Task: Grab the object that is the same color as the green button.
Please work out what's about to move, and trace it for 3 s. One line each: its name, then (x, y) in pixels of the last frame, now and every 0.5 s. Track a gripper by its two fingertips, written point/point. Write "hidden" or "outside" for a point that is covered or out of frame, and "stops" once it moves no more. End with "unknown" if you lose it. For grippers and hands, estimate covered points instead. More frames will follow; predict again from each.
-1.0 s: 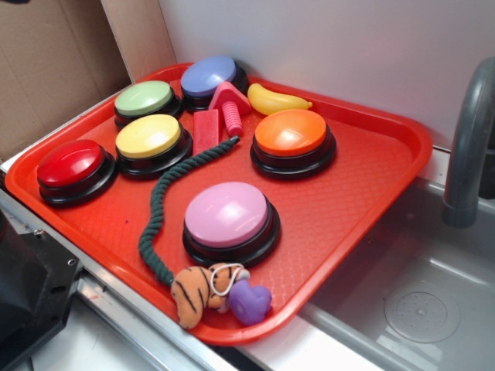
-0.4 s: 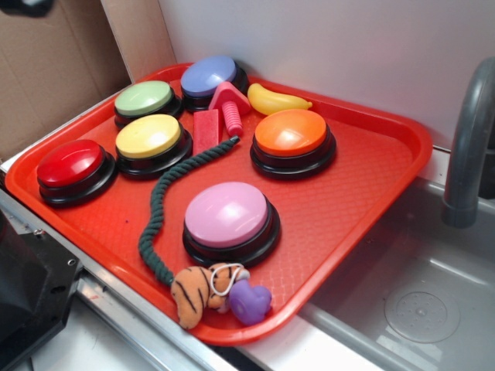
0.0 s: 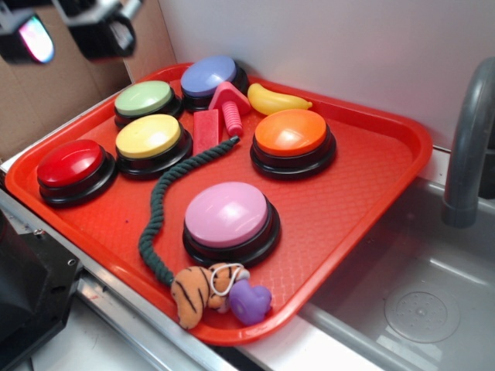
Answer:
robot's right gripper: (53, 66)/(118, 58) (95, 127)/(161, 106) (123, 164)/(184, 143) (131, 203)/(188, 181) (141, 208)/(190, 189) (153, 205)/(177, 196) (162, 195)/(177, 189)

